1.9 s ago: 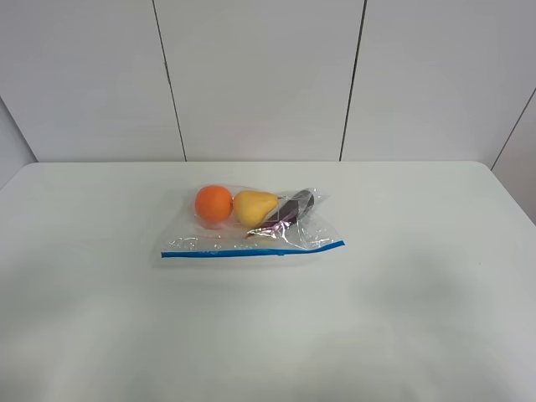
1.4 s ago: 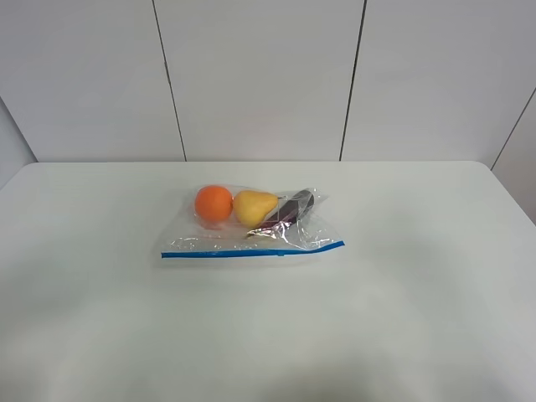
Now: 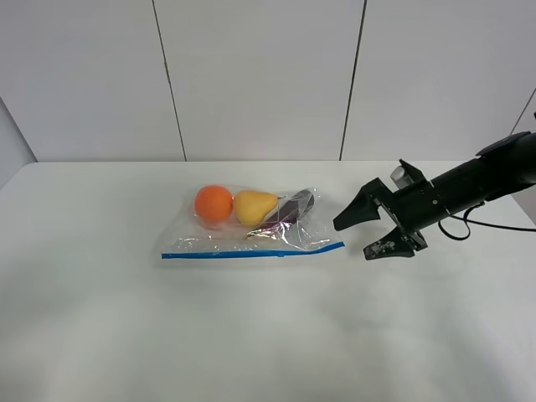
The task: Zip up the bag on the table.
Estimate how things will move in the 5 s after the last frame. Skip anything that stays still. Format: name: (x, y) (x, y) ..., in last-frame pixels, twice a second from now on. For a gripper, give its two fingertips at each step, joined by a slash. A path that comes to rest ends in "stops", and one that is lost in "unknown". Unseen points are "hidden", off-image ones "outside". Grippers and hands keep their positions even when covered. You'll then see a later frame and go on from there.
clear zip bag of produce with blue zipper: (252, 223) (252, 223) (252, 223) (251, 223) (244, 207) (240, 198) stops
right gripper: (334, 227)/(365, 255) (322, 230)/(351, 254) (322, 239)/(340, 254) (320, 246)/(330, 253) (314, 217)/(320, 224) (310, 200)/(314, 207) stops

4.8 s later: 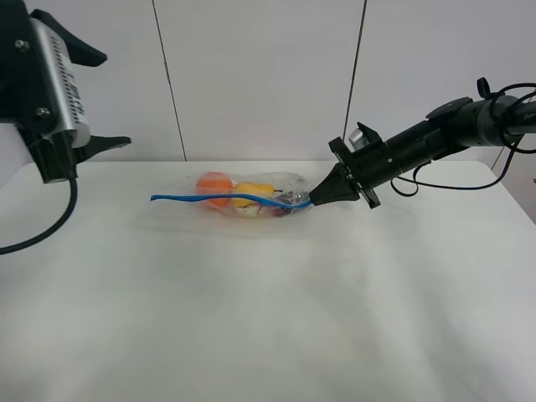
left gripper: (107, 58)/(131, 141) (214, 111)/(222, 187) (262, 174)/(262, 234) (278, 184)/(274, 227) (275, 188)/(272, 215) (275, 189)/(273, 207) (274, 203)/(274, 209) (275, 205)/(275, 210) (266, 193)/(266, 198) (218, 192)/(219, 197) (180, 181)/(182, 186)

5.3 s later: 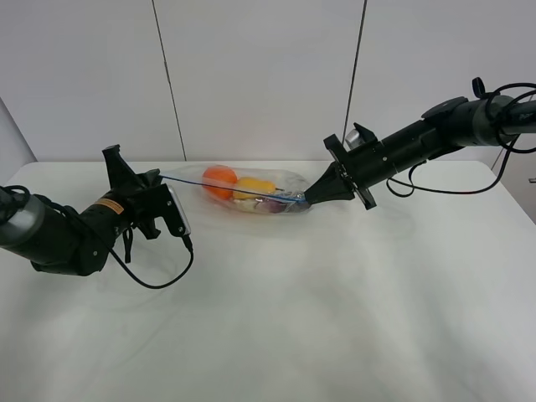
left gripper: (160, 173)/(162, 178) (126, 148)/(153, 181) (64, 154)/(113, 153) (91, 177)/(131, 185) (54, 191)/(106, 194) (17, 205)/(82, 204) outside outside outside outside outside
right gripper: (304, 195)/(309, 203) (312, 200)/(316, 208) (312, 200)/(316, 208) (312, 200)/(316, 208) (312, 200)/(316, 208) (312, 200)/(316, 208) (312, 200)/(316, 208) (312, 200)/(316, 208) (312, 200)/(316, 208) (312, 200)/(316, 208) (310, 202)/(324, 216)

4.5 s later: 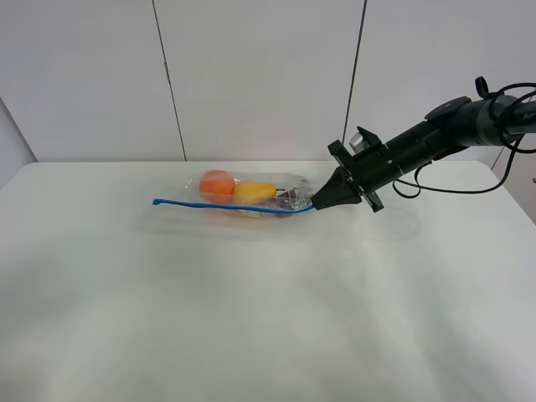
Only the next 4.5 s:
clear zip bag of produce with blue zipper: (241, 194) (243, 200) (244, 209) (245, 218) stops
right gripper: (312, 200)/(316, 208) (311, 201)/(326, 215) (352, 189)/(385, 196) (392, 177)/(443, 176) (439, 221)/(509, 218) (485, 308)/(534, 309) outside outside outside outside

